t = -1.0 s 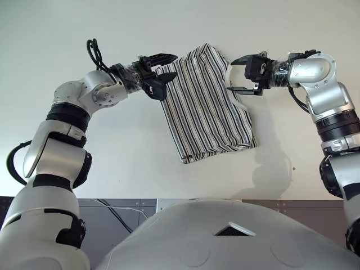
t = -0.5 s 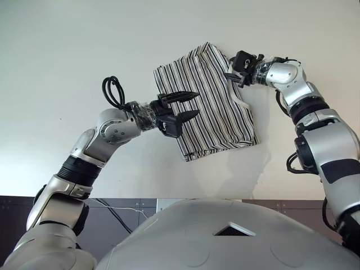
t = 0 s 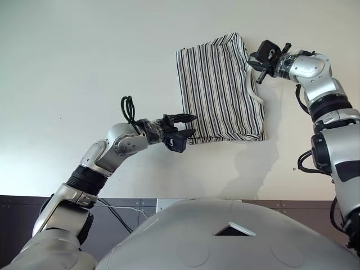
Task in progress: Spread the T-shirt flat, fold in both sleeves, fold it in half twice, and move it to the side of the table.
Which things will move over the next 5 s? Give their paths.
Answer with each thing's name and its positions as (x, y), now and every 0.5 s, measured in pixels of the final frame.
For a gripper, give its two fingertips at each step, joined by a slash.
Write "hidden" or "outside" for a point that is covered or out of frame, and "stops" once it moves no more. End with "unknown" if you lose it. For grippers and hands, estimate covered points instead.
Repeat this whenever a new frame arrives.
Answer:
striped T-shirt: (220, 91) (210, 100) stops
left gripper: (197, 117)/(196, 130) (178, 124)/(178, 138) (177, 128)/(177, 143) (177, 132)/(176, 148) (176, 128)/(176, 144) (171, 127)/(169, 142) (184, 126)/(181, 141) (184, 133)/(182, 142) (183, 138)/(182, 142) (183, 138)/(181, 142) (179, 127)/(179, 131)
right gripper: (248, 56)/(246, 62) (271, 84)/(268, 92) (258, 107)/(257, 119) (246, 129)/(247, 146) (243, 129)/(244, 146) (239, 131)/(240, 147) (235, 130)/(236, 146) (233, 130)/(235, 146) (232, 133)/(234, 144) (233, 136)/(234, 140) (236, 116)/(237, 121)

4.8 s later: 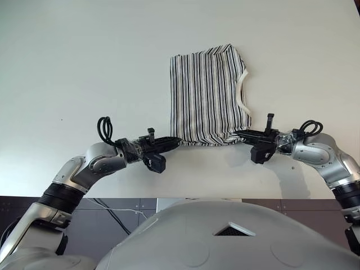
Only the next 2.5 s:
striped T-shirt: (210, 98) (209, 98) (209, 93) (207, 91) (220, 86) (271, 64)
left gripper: (182, 139)/(181, 143) (176, 109)/(176, 113) (173, 77)/(174, 81) (169, 68)/(171, 73) (152, 25)/(162, 37) (162, 21)/(172, 34)
right gripper: (234, 132)/(236, 137) (239, 91)/(240, 96) (236, 61)/(235, 66) (226, 58)/(224, 65) (223, 56)/(218, 70) (269, 67)/(268, 69)

